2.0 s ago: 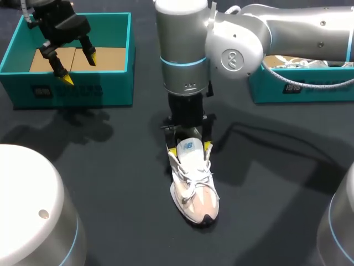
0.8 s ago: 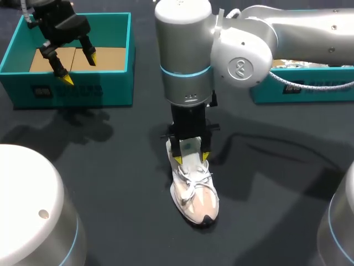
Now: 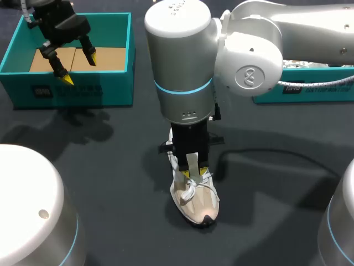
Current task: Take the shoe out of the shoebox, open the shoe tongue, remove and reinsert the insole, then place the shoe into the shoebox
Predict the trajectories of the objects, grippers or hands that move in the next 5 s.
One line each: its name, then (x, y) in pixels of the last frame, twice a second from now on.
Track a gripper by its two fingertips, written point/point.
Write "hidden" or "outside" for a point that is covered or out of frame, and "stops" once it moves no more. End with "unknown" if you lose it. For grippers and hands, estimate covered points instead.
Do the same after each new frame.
white and peach sneaker: (192, 174) (192, 174) (192, 174) (192, 174) (192, 174) (192, 174) (192, 174) (192, 174) (192, 174) (193, 172) (196, 160)
robot's right gripper: (188, 176)/(197, 175) (189, 159)/(198, 157) (187, 153)/(196, 151) (184, 153)/(193, 150) (178, 145)/(187, 139) (172, 134)/(186, 112) (179, 131)/(179, 106) (182, 133)/(175, 111) (184, 139)/(179, 117) (180, 136)/(178, 126) (187, 122)/(187, 118)

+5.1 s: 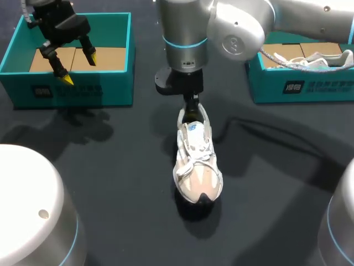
white and peach sneaker: (197, 157) (222, 133) (258, 103) (305, 62) (328, 41) (342, 27) (351, 14) (344, 10) (329, 7) (318, 8) (313, 11)
robot's right gripper: (193, 116)/(193, 112) (217, 83)/(216, 79) (234, 70)/(234, 65) (292, 18)/(291, 14) (305, 9)/(304, 5) outside outside outside outside outside outside

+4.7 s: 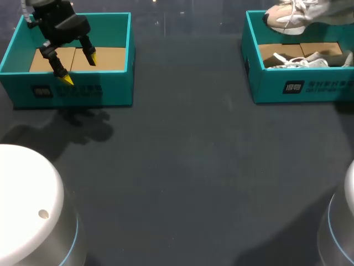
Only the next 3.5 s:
white and peach sneaker: (315, 9) (311, 13) (309, 24) (304, 32) (301, 38) (300, 41) stops
robot's right gripper: outside outside (352, 22)/outside (344, 32)/(349, 31) (339, 40)/(343, 39) (333, 43)/(342, 42) (332, 33)/(347, 32) (325, 19)/(351, 16)

